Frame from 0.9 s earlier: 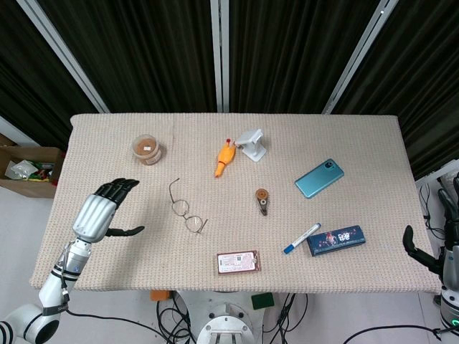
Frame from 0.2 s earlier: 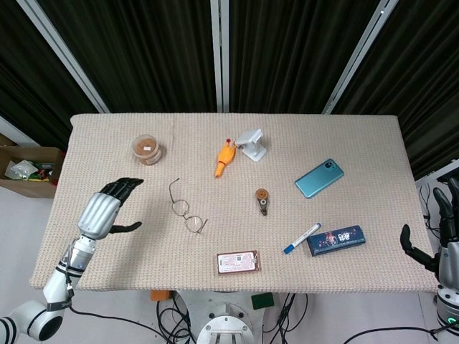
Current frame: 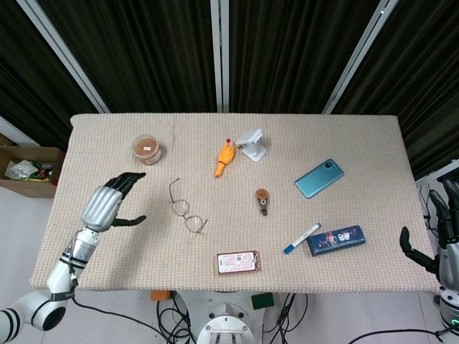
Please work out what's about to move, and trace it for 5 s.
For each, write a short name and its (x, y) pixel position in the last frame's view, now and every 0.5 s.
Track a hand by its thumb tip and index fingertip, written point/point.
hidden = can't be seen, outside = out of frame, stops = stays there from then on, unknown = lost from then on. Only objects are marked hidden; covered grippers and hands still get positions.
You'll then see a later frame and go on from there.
left robot hand: (146, 217)/(146, 174) (144, 176)/(156, 167) (171, 190)/(187, 183) (183, 211)/(194, 198) (188, 222)/(196, 200) (185, 216)/(190, 181) (157, 215)/(170, 188) (165, 226)/(181, 203) (168, 236)/(186, 214) (169, 232)/(186, 211) (164, 226)/(181, 205)
right robot hand: (404, 228)/(432, 191) (412, 229)/(441, 193) (409, 228)/(437, 191) (407, 228)/(433, 191) (405, 227)/(430, 191) (405, 227)/(431, 191) (404, 227)/(429, 191) (402, 227)/(425, 190) (400, 227)/(422, 189) (403, 226)/(425, 189) (406, 225)/(430, 189)

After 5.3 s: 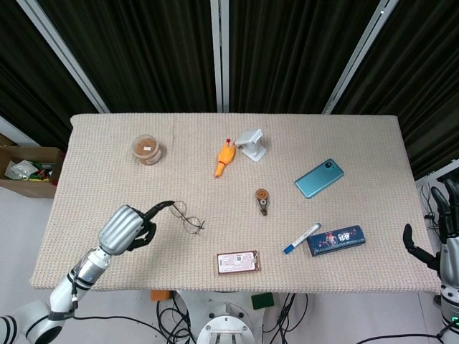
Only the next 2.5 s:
left robot hand: (155, 224)/(174, 202) (184, 259)/(207, 244) (191, 253)/(211, 236) (178, 238)/(196, 219) (172, 235)/(188, 217) (164, 225)/(177, 200)

